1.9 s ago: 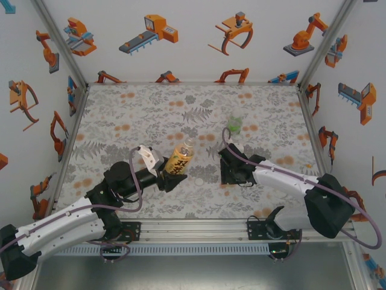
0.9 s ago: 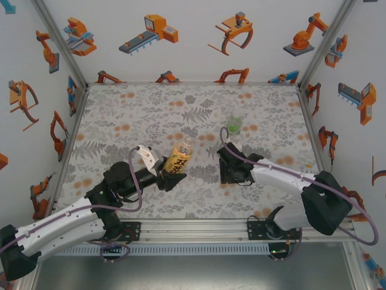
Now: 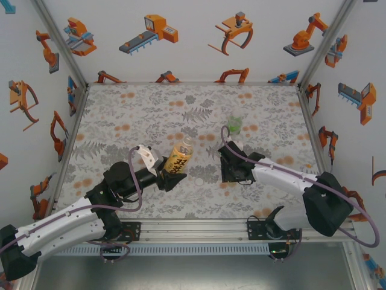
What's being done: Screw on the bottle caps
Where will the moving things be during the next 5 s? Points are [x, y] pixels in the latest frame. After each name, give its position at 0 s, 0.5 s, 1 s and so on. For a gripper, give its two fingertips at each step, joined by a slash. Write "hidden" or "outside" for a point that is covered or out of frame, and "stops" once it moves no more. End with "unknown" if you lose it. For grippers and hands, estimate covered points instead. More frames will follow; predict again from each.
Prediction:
robot's right gripper: [224, 169]/[233, 169] [224, 171]/[233, 171] [223, 172]/[232, 171] [223, 170]/[232, 170] [223, 172]/[233, 171] [223, 170]/[232, 170] [223, 172]/[232, 171] [222, 173]/[230, 173] [218, 168]/[221, 168] [217, 166]/[221, 168] [220, 165]/[229, 168]

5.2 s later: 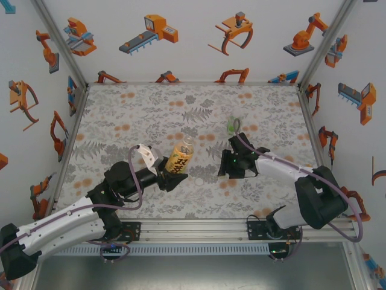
yellow-labelled bottle: [179, 158] [177, 158] [177, 158] [177, 158] [177, 158] [177, 158] [180, 161] [183, 173] [182, 182] [183, 185] [184, 188]
pale yellow bottle cap: [222, 177] [222, 176] [223, 175] [223, 175] [223, 175] [223, 174] hidden hidden [221, 169] [216, 176] [214, 181]
robot's left gripper: [179, 157]/[186, 169] [179, 157]/[185, 169] [177, 157]/[183, 168] [178, 157]/[184, 168] [178, 157]/[184, 168] [178, 157]/[184, 168] [181, 160]/[187, 171] [186, 170]/[189, 184] [184, 179]/[184, 194] [185, 182]/[184, 197] [189, 185]/[187, 199]
robot's right gripper: [221, 165]/[230, 168] [217, 163]/[227, 163] [216, 165]/[226, 165] [217, 166]/[225, 166] [217, 165]/[225, 165] [217, 165]/[225, 164] [218, 161]/[225, 160] [215, 149]/[220, 146] [221, 161]/[223, 154] [215, 175]/[215, 166] [211, 181]/[210, 171]

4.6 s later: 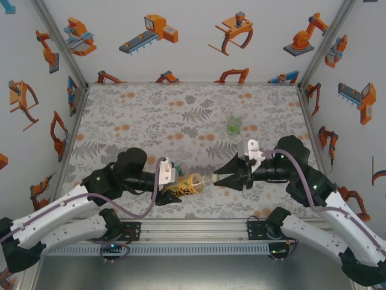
yellow-labelled bottle: [183, 185] [184, 188] [185, 191] [186, 192] [186, 192] [186, 193] [187, 191] [186, 180] [183, 160] [182, 146] [178, 144]
pale yellow bottle cap: [215, 178] [214, 182] [212, 186] [212, 187] [212, 188] [213, 188] [213, 186] [211, 172] [209, 149] [213, 137] hidden
robot's left gripper: [186, 182]/[185, 197] [189, 185]/[187, 200] [188, 189]/[186, 203] [189, 191]/[186, 204] [190, 191]/[187, 205] [191, 191]/[188, 205] [193, 189]/[189, 203] [193, 179]/[191, 193] [186, 155]/[187, 168] [179, 148]/[183, 159] [166, 140]/[172, 150]
robot's right gripper: [214, 176]/[214, 167] [211, 182]/[210, 172] [210, 187]/[209, 178] [210, 190]/[208, 180] [211, 191]/[209, 180] [211, 191]/[209, 181] [213, 189]/[211, 178] [210, 175]/[210, 164] [206, 140]/[209, 132] [211, 130]/[216, 124] [209, 151]/[214, 148]

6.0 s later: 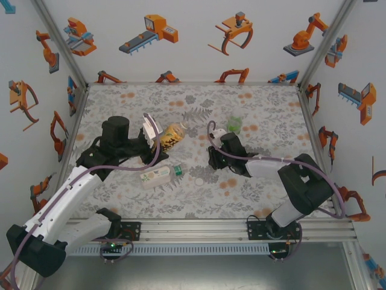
yellow-labelled bottle: [168, 138] [168, 138] [168, 138] [168, 138] [168, 138] [168, 138] [174, 150] [178, 162] [180, 173] stops
pale yellow bottle cap: hidden hidden [214, 166] [214, 166] [214, 166] [214, 166] [214, 162] [213, 160] [209, 170] [204, 171] [203, 170]
robot's left gripper: [166, 138]/[172, 149] [166, 138]/[172, 149] [166, 138]/[171, 149] [166, 138]/[171, 149] [166, 138]/[171, 149] [166, 138]/[172, 149] [171, 144]/[175, 157] [178, 160]/[178, 174] [180, 169]/[179, 184] stops
robot's right gripper: [207, 154]/[213, 152] [204, 156]/[212, 152] [205, 156]/[213, 153] [208, 159]/[216, 156] [207, 156]/[215, 154] [208, 155]/[214, 154] [209, 146]/[215, 143] [211, 158]/[212, 150] [206, 171]/[205, 161] [201, 172]/[200, 163] [201, 171]/[200, 161]

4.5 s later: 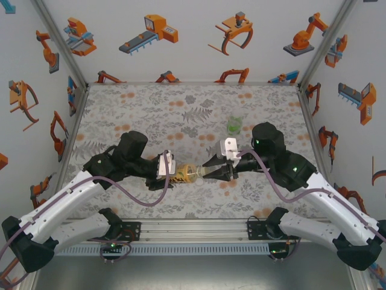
yellow-labelled bottle: [180, 173] [179, 174] [180, 173] [179, 172] [178, 171] [177, 169] [176, 167] [176, 164] [179, 156] [183, 148] [184, 146]
pale yellow bottle cap: [204, 171] [203, 170] [203, 169] [202, 168] [199, 167] [197, 164] [196, 160] [195, 154] [197, 144] [199, 134] hidden
robot's left gripper: [180, 170]/[179, 184] [179, 170]/[178, 184] [180, 169]/[179, 183] [180, 169]/[179, 183] [177, 169]/[177, 183] [174, 165]/[176, 179] [173, 164]/[174, 177] [173, 162]/[175, 175] [176, 156]/[179, 169] [184, 144]/[188, 157] [187, 142]/[191, 155]
robot's right gripper: [201, 173]/[200, 163] [201, 171]/[200, 161] [200, 171]/[200, 161] [199, 170]/[199, 160] [196, 163]/[197, 155] [198, 148]/[202, 147] [200, 144]/[203, 148] [202, 143]/[206, 146] [206, 135]/[210, 138] [208, 117]/[214, 119] [208, 114]/[214, 115]

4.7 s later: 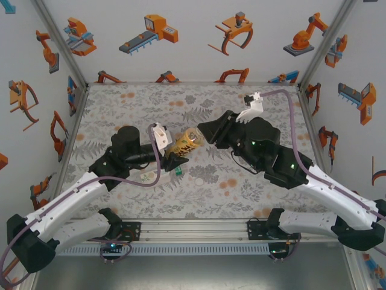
yellow-labelled bottle: [184, 145] [185, 146] [186, 148] [187, 148] [187, 161] [185, 173] [183, 174] [183, 175] [183, 175] [184, 173] [183, 169]
pale yellow bottle cap: [200, 130] hidden hidden [206, 134] [207, 152] [204, 167] [203, 169] [203, 170] [203, 170] [204, 169] [203, 163]
robot's left gripper: [186, 141]/[190, 155] [187, 142]/[191, 156] [190, 143]/[192, 157] [190, 144]/[193, 158] [190, 158]/[190, 173] [187, 170]/[184, 185] [187, 171]/[183, 186] [187, 172]/[183, 187] [187, 172]/[183, 188] [187, 170]/[184, 185] [185, 166]/[184, 181]
robot's right gripper: [208, 114]/[214, 116] [207, 115]/[214, 116] [201, 119]/[212, 120] [210, 115]/[223, 115] [220, 137]/[230, 124] [203, 176]/[205, 157] [200, 172]/[201, 154] [199, 171]/[200, 157] [199, 170]/[200, 159] [200, 167]/[201, 157] [200, 156]/[204, 149]

